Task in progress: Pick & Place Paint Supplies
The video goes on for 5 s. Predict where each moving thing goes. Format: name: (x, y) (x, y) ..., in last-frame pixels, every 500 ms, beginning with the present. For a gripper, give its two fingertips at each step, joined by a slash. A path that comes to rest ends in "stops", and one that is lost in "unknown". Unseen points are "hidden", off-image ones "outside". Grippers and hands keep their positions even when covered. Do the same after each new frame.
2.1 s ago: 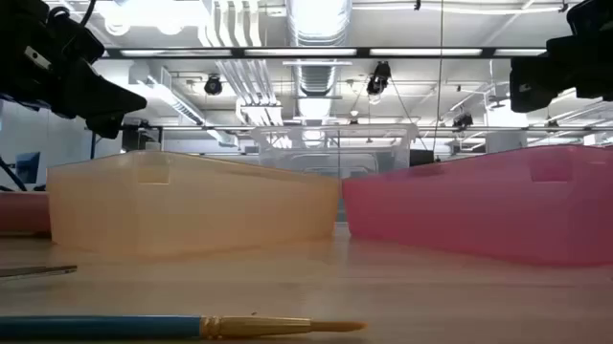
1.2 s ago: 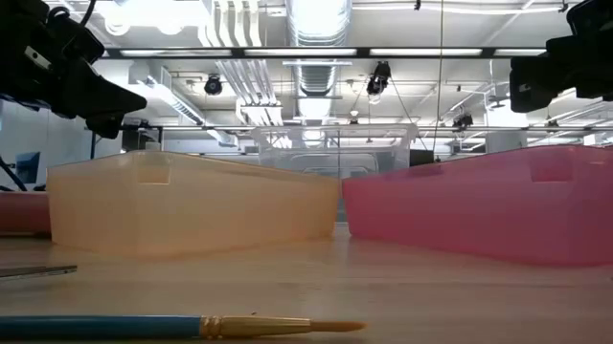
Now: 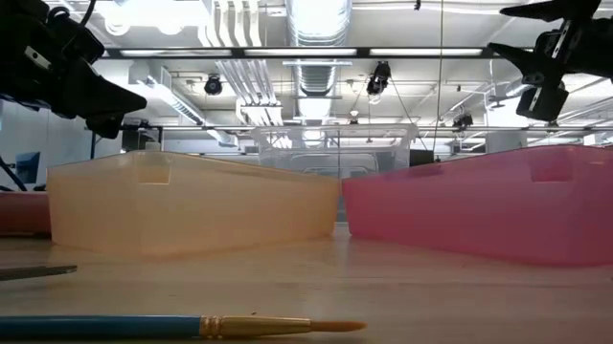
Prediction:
robot's left gripper: (144, 106)/(144, 105) (155, 108)/(155, 107) (163, 75)/(163, 74) outside outside (106, 4)/outside outside (60, 132)/(89, 125) (147, 159)/(165, 156) (144, 191)/(162, 194) (135, 214)/(150, 215)
robot's right gripper: (499, 13)/(488, 43) outside/(487, 24) outside/(490, 14) outside outside outside outside outside outside outside outside

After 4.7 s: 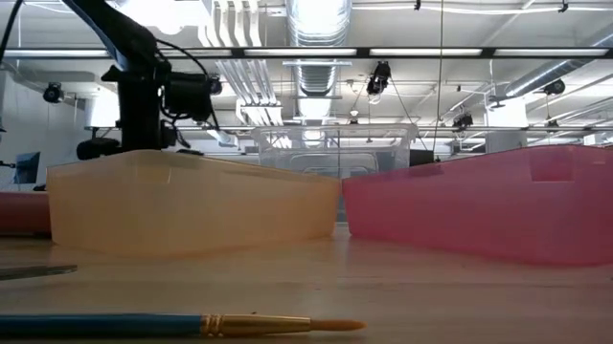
robot's left gripper: (135, 201)/(154, 204) (135, 215)/(149, 215) (136, 216)/(150, 216) (136, 224)/(151, 224) (137, 229)/(146, 229) (149, 223)/(150, 223) (196, 161)/(196, 161) (220, 128)/(220, 128) (242, 160)/(242, 160) (241, 168)/(249, 159) (258, 53)/(261, 37)

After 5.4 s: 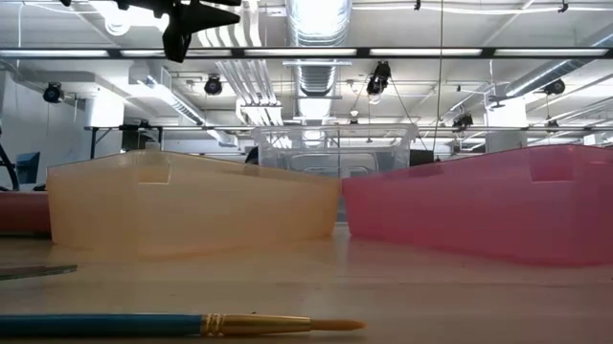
robot's left gripper: (239, 18)/(240, 2) (238, 20)/(239, 5) (234, 34)/(235, 21) (234, 37)/(236, 24) (234, 37)/(237, 22) (237, 28)/(239, 12) stops

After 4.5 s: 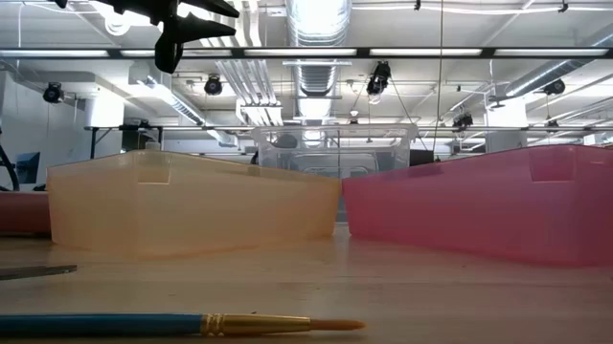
dark-handled paintbrush: hidden hidden (606, 305) (605, 302) (595, 291) (567, 275) (551, 269) (419, 150) (302, 89) (265, 150) (215, 154)
robot's left gripper: (236, 31)/(239, 14) (236, 30)/(239, 13) (236, 29)/(239, 13) (236, 28)/(239, 11) (236, 28)/(239, 11) (236, 28)/(239, 11) (237, 27)/(239, 9) (237, 24)/(239, 7) outside stops
robot's right gripper: outside outside outside outside outside outside outside (528, 11)/(528, 11) (370, 59)/(370, 59) (291, 100)/(291, 100) (261, 111)/(261, 111)

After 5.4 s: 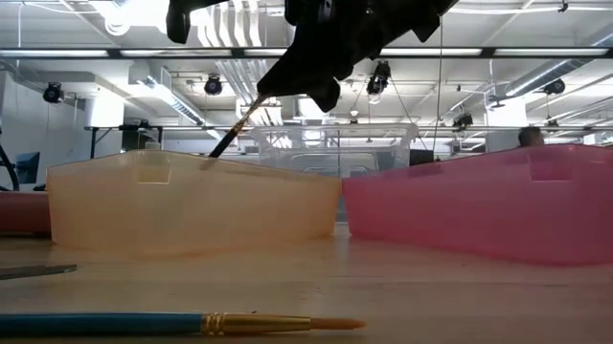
robot's right gripper: (261, 92)/(261, 94) (269, 55)/(274, 76) outside/(326, 22) outside outside outside (306, 157)/(302, 198) (312, 239)/(310, 243) (281, 226)/(288, 234) (276, 322)/(282, 298) outside

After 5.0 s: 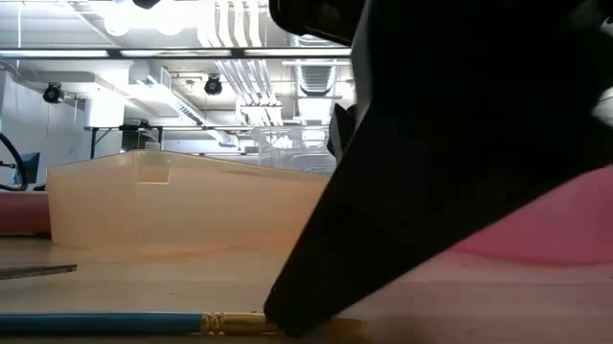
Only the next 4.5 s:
blue paintbrush with gold ferrule: (182, 327) (202, 227) (245, 87) hidden (218, 43) (216, 85) (204, 124) (207, 127) hidden hidden
robot's right gripper: outside (372, 334)/(372, 334) (422, 120)/(422, 120) outside (295, 39)/(295, 39) (281, 96)/(281, 96) (270, 131)/(270, 131) (272, 133)/(272, 133) (278, 121)/(272, 122) (340, 71)/(339, 84)

